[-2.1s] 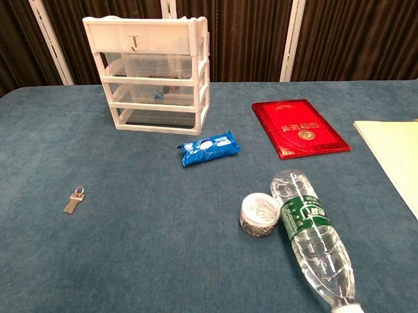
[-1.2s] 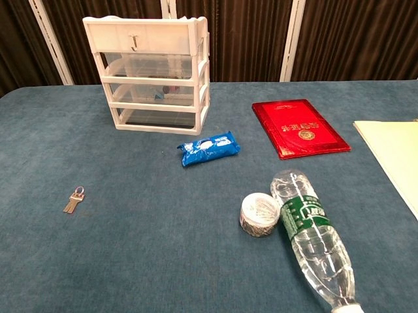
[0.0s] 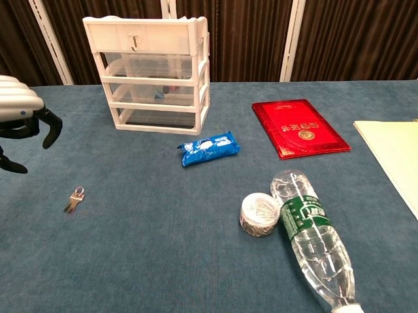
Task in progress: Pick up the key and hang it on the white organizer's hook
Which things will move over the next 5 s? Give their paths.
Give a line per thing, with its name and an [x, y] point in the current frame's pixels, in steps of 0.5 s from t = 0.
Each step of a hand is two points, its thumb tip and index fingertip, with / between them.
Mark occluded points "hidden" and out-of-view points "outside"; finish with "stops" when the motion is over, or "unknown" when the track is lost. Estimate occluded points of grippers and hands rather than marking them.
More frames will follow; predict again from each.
robot hand: [26, 171]/[45, 147] [45, 177]/[56, 168] [63, 183]/[80, 170] [68, 189]/[86, 176] [63, 189]/[86, 175] [60, 190]/[83, 177] [66, 195]/[88, 182] [66, 197]/[87, 184] [67, 198]/[85, 186] [71, 197]/[86, 187] [75, 195]/[87, 186]

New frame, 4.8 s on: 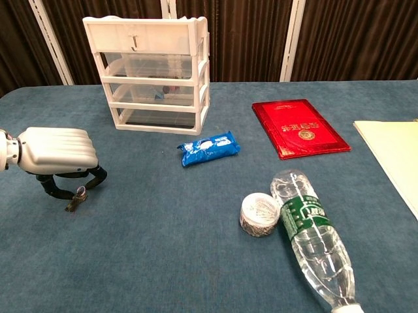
metal keys on a ring: [76, 200] [79, 200] [78, 202] [77, 201] [83, 188] [101, 148] [119, 102] [128, 68] [131, 59] [133, 55] [131, 55]
robot hand: [74, 196]/[86, 187] [78, 192]/[87, 186] [73, 197]/[85, 188] [76, 193]/[81, 188] [83, 179]/[85, 174] [98, 139]/[100, 134] [116, 91]/[118, 85] [125, 57]/[126, 50] [129, 47]/[129, 40] [131, 43]/[130, 37] [129, 43]/[128, 37]

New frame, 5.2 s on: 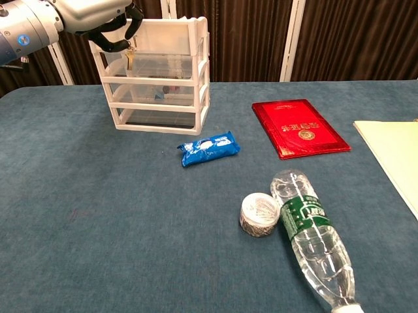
metal keys on a ring: [130, 55] [130, 58] [130, 54] [132, 53] [135, 54] [135, 55] [135, 54] stops
robot hand: [128, 44]/[127, 37] [128, 46]/[125, 37] [130, 43]/[127, 32] [132, 42]/[130, 29] [135, 43]/[134, 27] [135, 44]/[136, 24] [136, 43]/[137, 20] [137, 42]/[138, 16] [137, 42]/[138, 17] [138, 42]/[138, 17] [140, 41]/[142, 15]

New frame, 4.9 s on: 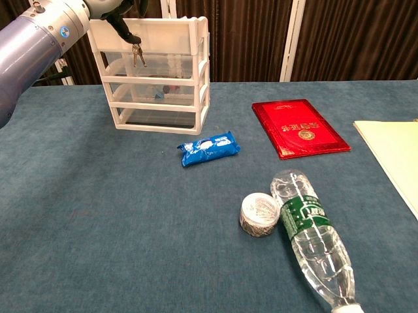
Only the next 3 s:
robot hand: [140, 41]/[142, 16] [140, 40]/[141, 14] [142, 37]/[143, 10] [139, 38]/[140, 10] [131, 29]/[130, 3] [115, 23]/[112, 0] outside

